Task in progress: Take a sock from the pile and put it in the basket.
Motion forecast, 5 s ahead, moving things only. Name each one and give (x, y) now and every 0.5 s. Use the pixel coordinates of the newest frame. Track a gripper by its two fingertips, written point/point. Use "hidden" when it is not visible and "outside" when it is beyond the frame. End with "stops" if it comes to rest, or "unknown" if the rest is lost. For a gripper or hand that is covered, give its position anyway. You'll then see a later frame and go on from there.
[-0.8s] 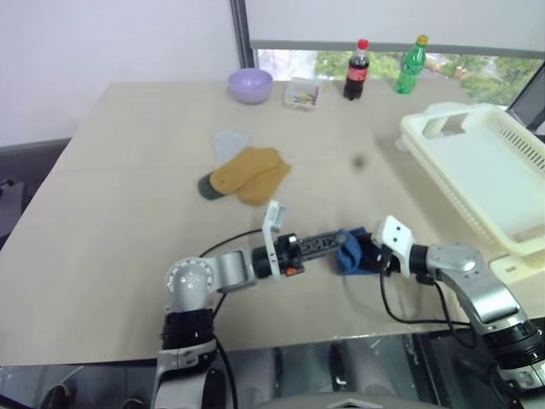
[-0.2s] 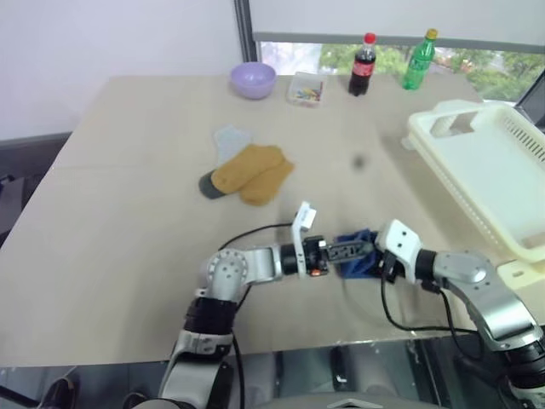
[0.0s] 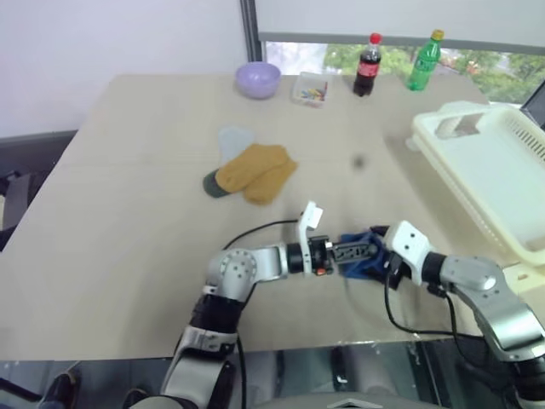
blue folded socks: (367, 255) (370, 255) (372, 255) (371, 248) (370, 242) (373, 230) (452, 190) (497, 173) (501, 178) (498, 187) (496, 193)
left gripper: (378, 248)/(375, 252) (380, 249)/(376, 253) (380, 246)/(376, 251) (365, 236)/(368, 253) (350, 226)/(359, 254) (341, 216)/(354, 255) (367, 197)/(384, 237) (375, 171)/(397, 209) (349, 179)/(372, 213) (316, 195)/(338, 225) (286, 222)/(308, 251)
right gripper: (366, 228)/(353, 264) (408, 236)/(385, 271) (390, 226)/(367, 257) (384, 231)/(368, 253) (377, 237)/(369, 249) (375, 234)/(373, 238) (456, 196)/(453, 200) (504, 172)/(502, 176) (478, 185)/(467, 194) (436, 206)/(413, 221) (410, 228)/(381, 248)

